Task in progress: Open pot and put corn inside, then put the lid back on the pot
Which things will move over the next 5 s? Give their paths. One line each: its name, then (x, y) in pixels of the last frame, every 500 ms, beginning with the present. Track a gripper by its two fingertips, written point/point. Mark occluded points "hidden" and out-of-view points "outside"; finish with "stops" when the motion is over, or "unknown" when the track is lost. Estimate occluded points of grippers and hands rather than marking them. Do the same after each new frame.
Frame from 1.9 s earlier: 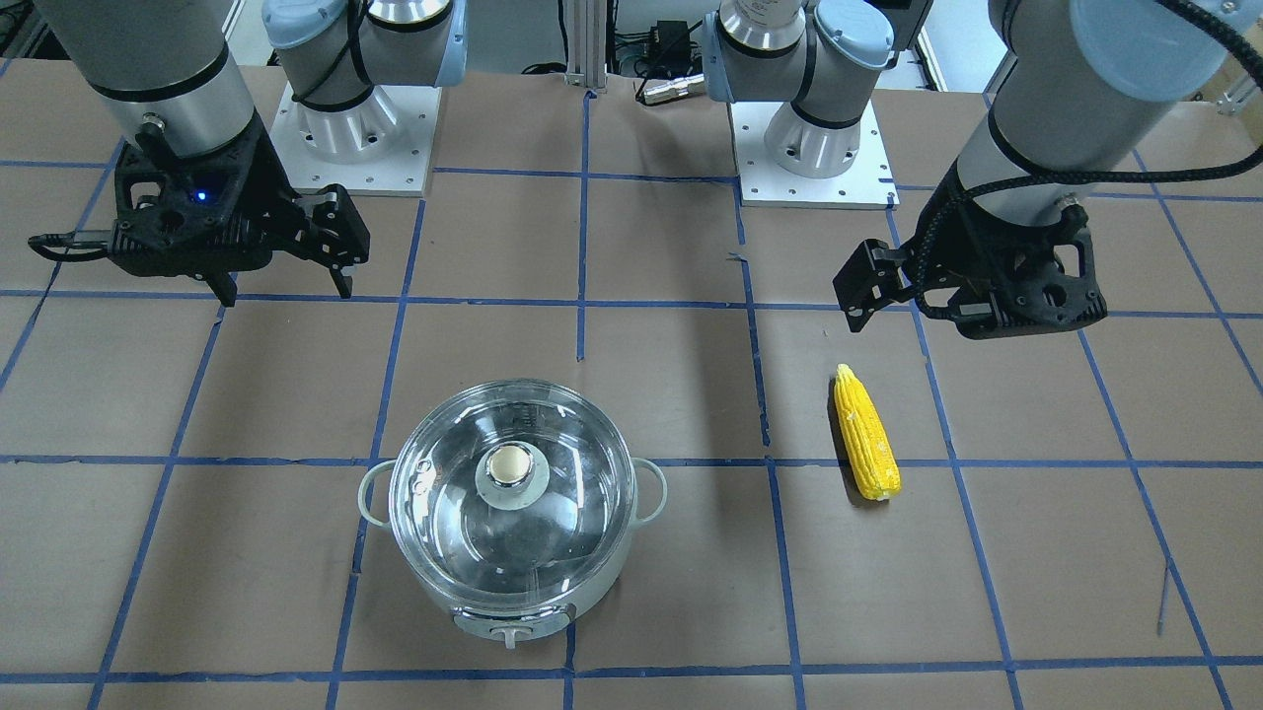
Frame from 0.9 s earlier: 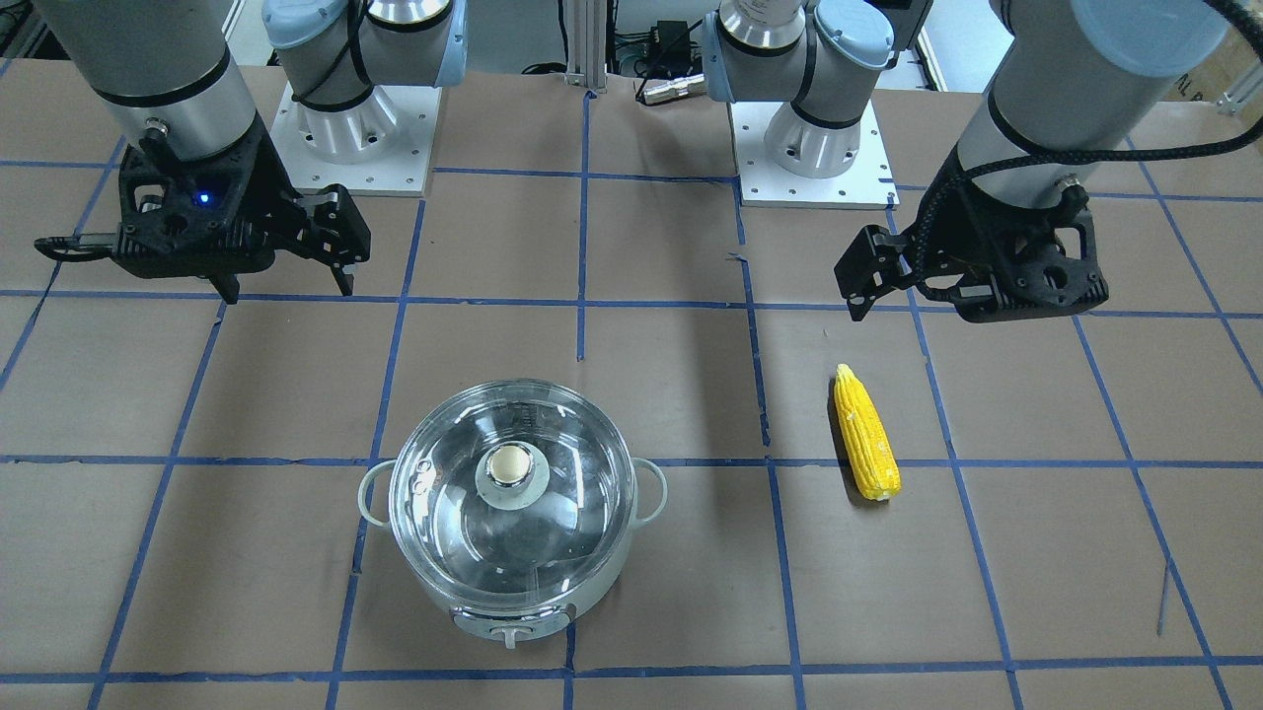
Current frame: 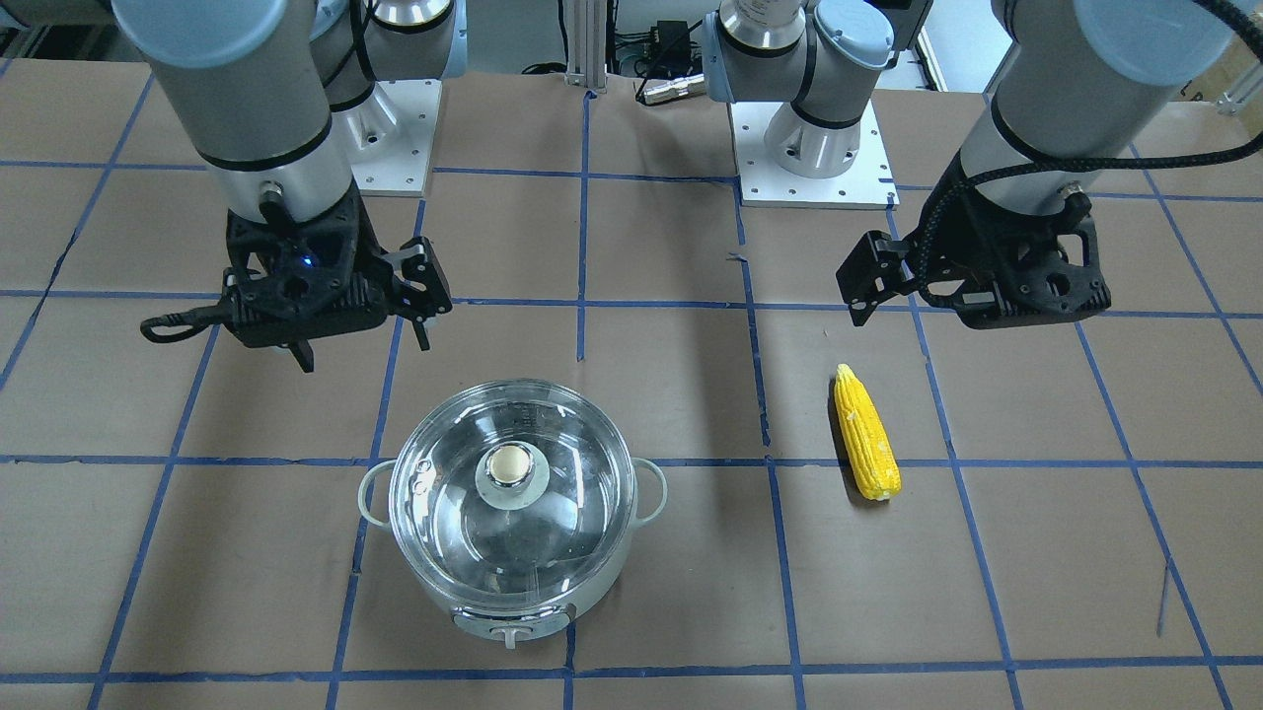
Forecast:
glass pot lid: (511, 491) (511, 491) (511, 491) (511, 491) (511, 491) (511, 491) (511, 491) (511, 491) (480, 488) (369, 476) (258, 464)
robot's left gripper: (952, 308)/(859, 317) (956, 306)/(862, 315) (957, 318)/(864, 328) (957, 323)/(864, 332) (956, 324)/(863, 334) (957, 325)/(865, 335) (960, 325)/(868, 335) (965, 324)/(872, 335) (994, 312)/(900, 323) (1009, 340)/(926, 349) (944, 419)/(874, 426)
robot's right gripper: (425, 346)/(320, 365) (520, 447)/(421, 470) (559, 473)/(466, 497) (556, 464)/(467, 489) (557, 461)/(468, 486) (555, 465)/(472, 489) (543, 473)/(492, 488) (539, 476)/(492, 489) (534, 477)/(486, 491) (484, 461)/(430, 475) (311, 454)/(248, 467)

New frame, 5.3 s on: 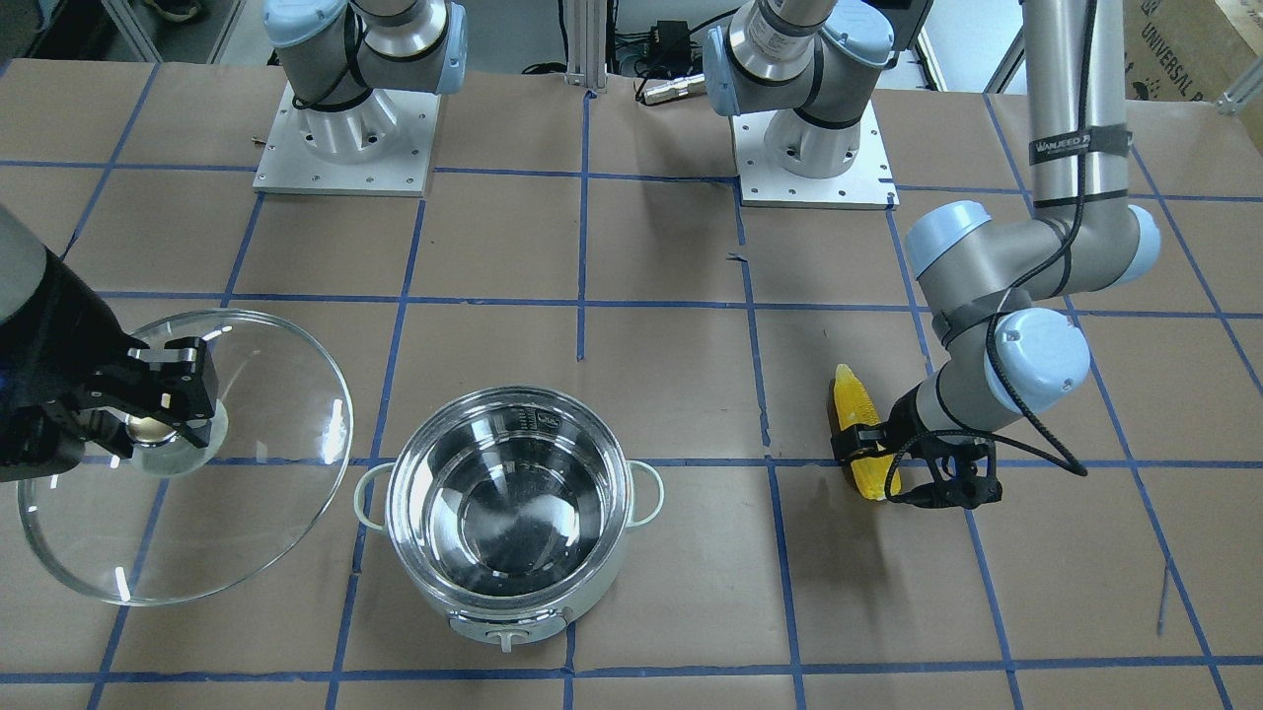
glass pot lid: (186, 456) (166, 453) (146, 450) (148, 450) (149, 450) (152, 449) (155, 447) (157, 446) (187, 445) (223, 444) (278, 457)
yellow corn cob: (864, 434) (865, 433) (866, 432) (824, 450) (781, 468) (707, 477) (619, 481) (530, 486) (517, 497) (521, 510) (523, 517)
robot's left gripper: (912, 445)/(847, 452) (897, 464)/(836, 469) (886, 465)/(850, 469) (891, 474)/(870, 478) (804, 511)/(779, 517) (633, 530)/(608, 542) (570, 522)/(547, 533) (551, 522)/(528, 532) (573, 516)/(508, 546) (627, 509)/(543, 546) (841, 438)/(747, 460)
robot's right gripper: (216, 439)/(149, 450) (171, 436)/(105, 443) (165, 437)/(100, 443) (166, 436)/(101, 443) (168, 436)/(104, 443) (169, 436)/(105, 442) (176, 434)/(112, 441) (176, 434)/(112, 440) (177, 433)/(114, 440) (201, 432)/(137, 438) (318, 445)/(256, 450)

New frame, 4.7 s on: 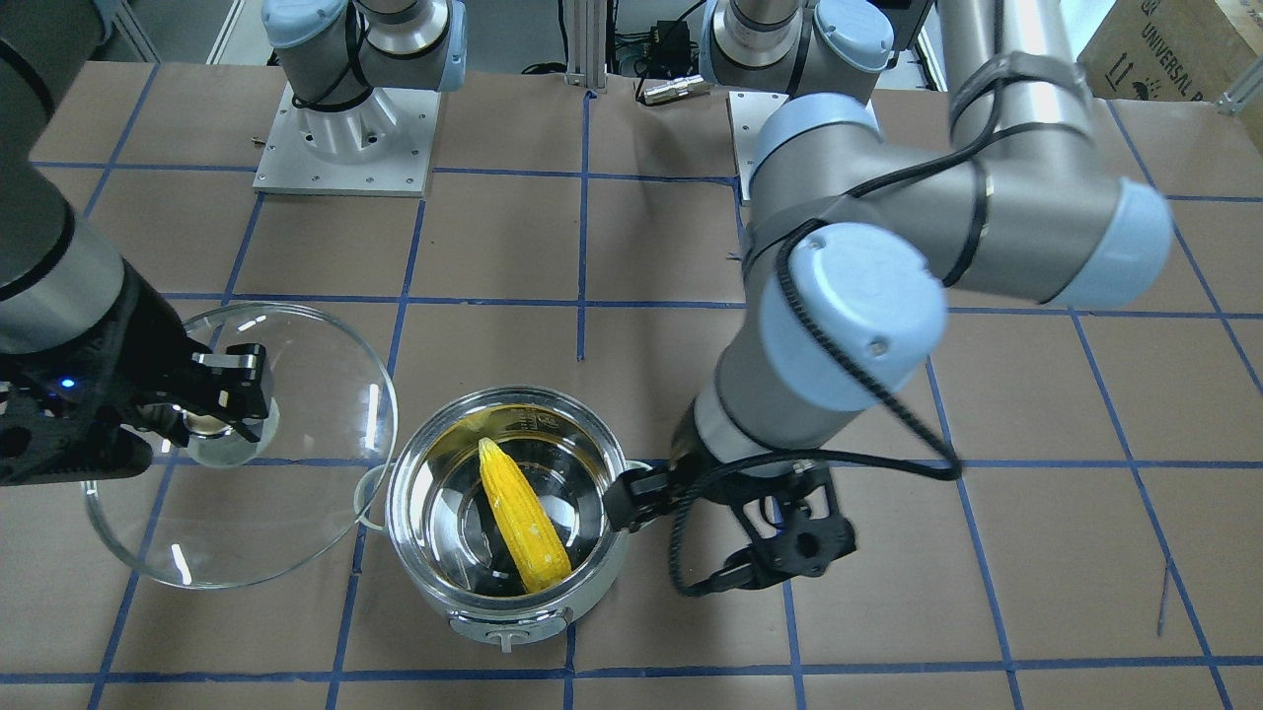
glass pot lid: (241, 444) (316, 469) (392, 495) (480, 493) (502, 492) stops
robot's left gripper: (717, 489)/(630, 521) (949, 358)/(845, 370) (1009, 223)/(903, 234) (978, 286)/(881, 298) (970, 289)/(875, 300) (956, 285)/(862, 295) (953, 275)/(858, 284) (953, 266)/(857, 274) (946, 255)/(851, 262) stops
robot's right gripper: (257, 432)/(194, 437) (372, 465)/(311, 471) (464, 484)/(409, 489) (516, 473)/(465, 480) (542, 473)/(492, 482) (549, 478)/(501, 487) (546, 480)/(498, 490) (544, 481)/(496, 490) (553, 475)/(481, 489) (547, 474)/(470, 488) (538, 475)/(462, 489)

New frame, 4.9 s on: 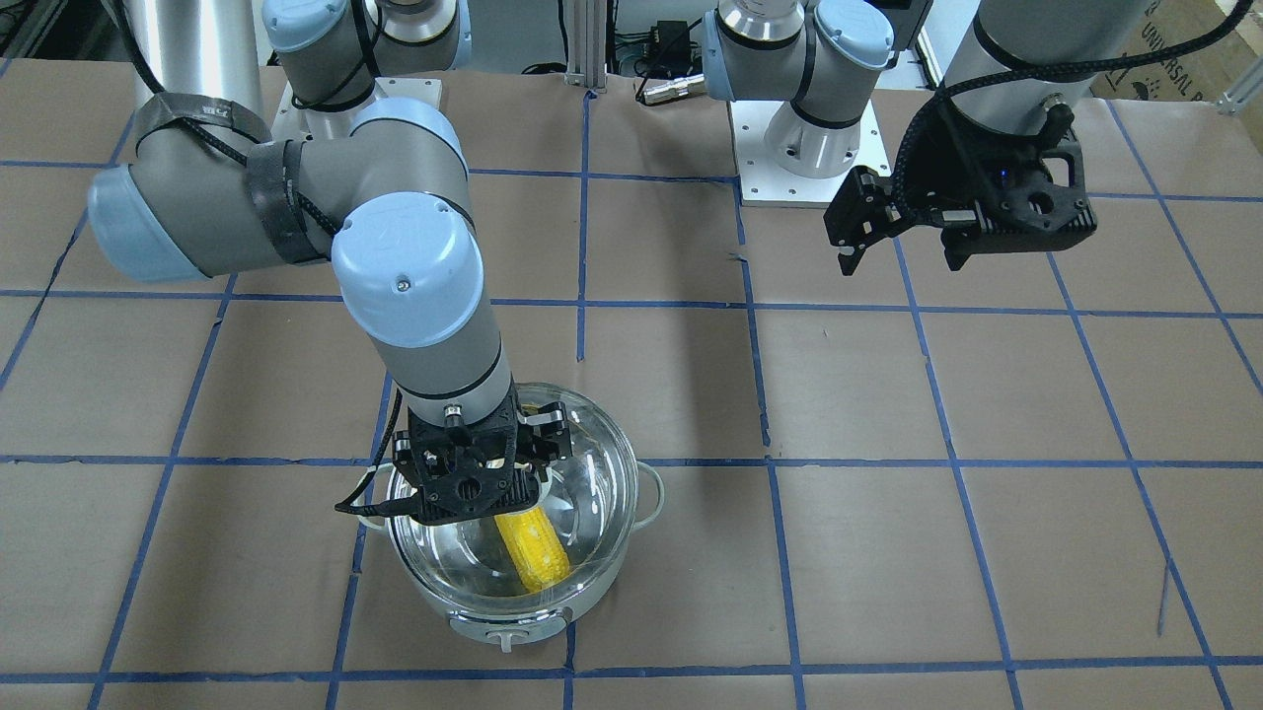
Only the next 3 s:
robot's right gripper: (540, 474)/(464, 488) (534, 475)/(457, 490) (537, 470)/(458, 485) (534, 473)/(438, 490) (419, 467)/(309, 482) (335, 394)/(219, 409) (347, 349)/(239, 363)

